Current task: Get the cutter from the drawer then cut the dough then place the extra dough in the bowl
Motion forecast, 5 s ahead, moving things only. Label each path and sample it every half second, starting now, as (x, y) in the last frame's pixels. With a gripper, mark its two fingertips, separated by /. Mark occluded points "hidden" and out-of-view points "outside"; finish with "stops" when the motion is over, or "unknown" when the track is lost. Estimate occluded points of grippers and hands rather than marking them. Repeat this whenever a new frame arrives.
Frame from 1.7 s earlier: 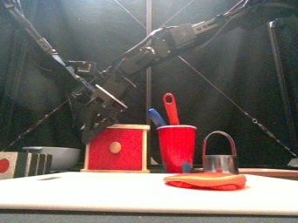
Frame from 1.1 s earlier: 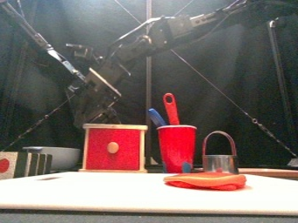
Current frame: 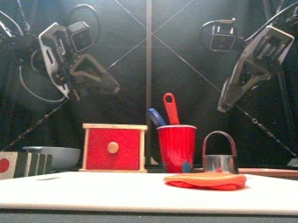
round metal cutter with handle: (220, 157) (215, 157) (212, 157) (212, 157) (210, 150) (207, 136) (204, 127) (203, 140) (204, 148) stops
left gripper: (119, 88)/(115, 92) (134, 103)/(131, 113) (141, 110)/(138, 122) (141, 110)/(138, 122) (140, 111)/(138, 123) (139, 112)/(137, 124) (138, 114)/(136, 125) (138, 115)/(136, 126) (136, 117)/(134, 128) (138, 116)/(135, 127) (148, 110)/(146, 122)
right gripper: (223, 111)/(219, 109) (222, 133)/(218, 130) (220, 135)/(216, 133) (218, 134)/(214, 135) (214, 127)/(211, 130) (210, 110)/(206, 115) (206, 98)/(201, 104) (205, 104)/(198, 111) (207, 112)/(198, 121) (216, 107)/(198, 127) (221, 103)/(206, 123)

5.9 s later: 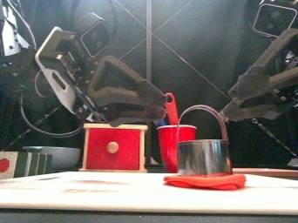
left gripper: (166, 100)/(164, 114) (173, 108)/(170, 121) (181, 116)/(176, 129) (185, 115)/(180, 128) (191, 121)/(185, 133) (192, 128)/(185, 138) (191, 131)/(186, 139) (191, 134)/(187, 140) (192, 135)/(189, 141) (189, 140)/(186, 146) (190, 141)/(187, 146)
right gripper: (230, 95)/(221, 115) (224, 103)/(216, 121) (218, 110)/(211, 127) (216, 111)/(209, 128) (214, 119)/(208, 132) (212, 122)/(208, 133) (212, 125)/(208, 133) (211, 129)/(208, 134) (211, 136)/(209, 139) (208, 140)/(206, 142) (210, 142)/(207, 144)

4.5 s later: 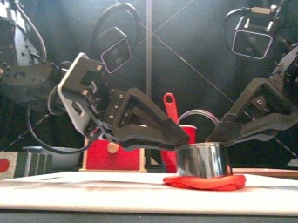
round metal cutter with handle: (203, 152) (203, 153) (203, 155) (203, 155) (203, 156) (203, 156) (203, 155) (203, 155) (203, 155) (197, 144) (190, 132)
flat orange-red dough: (204, 182) (204, 182) (204, 182) (203, 182) (203, 182) (203, 182) (204, 181) (204, 181) (204, 181) (200, 171) (196, 160)
left gripper: (189, 140)/(186, 146) (190, 141)/(187, 146) (191, 142)/(187, 148) (191, 142)/(188, 148) (191, 143)/(188, 149) (193, 140)/(187, 148) (188, 135)/(180, 146) (176, 143)/(172, 151) (175, 168)/(172, 172) (173, 172)/(170, 175) (171, 174)/(168, 177)
right gripper: (208, 140)/(206, 142) (210, 142)/(207, 144) (210, 143)/(207, 146) (211, 144)/(207, 147) (211, 145)/(207, 148) (215, 143)/(207, 148) (221, 137)/(207, 145) (215, 131)/(203, 138) (204, 130)/(196, 136) (194, 121)/(189, 127) (183, 113)/(181, 119)

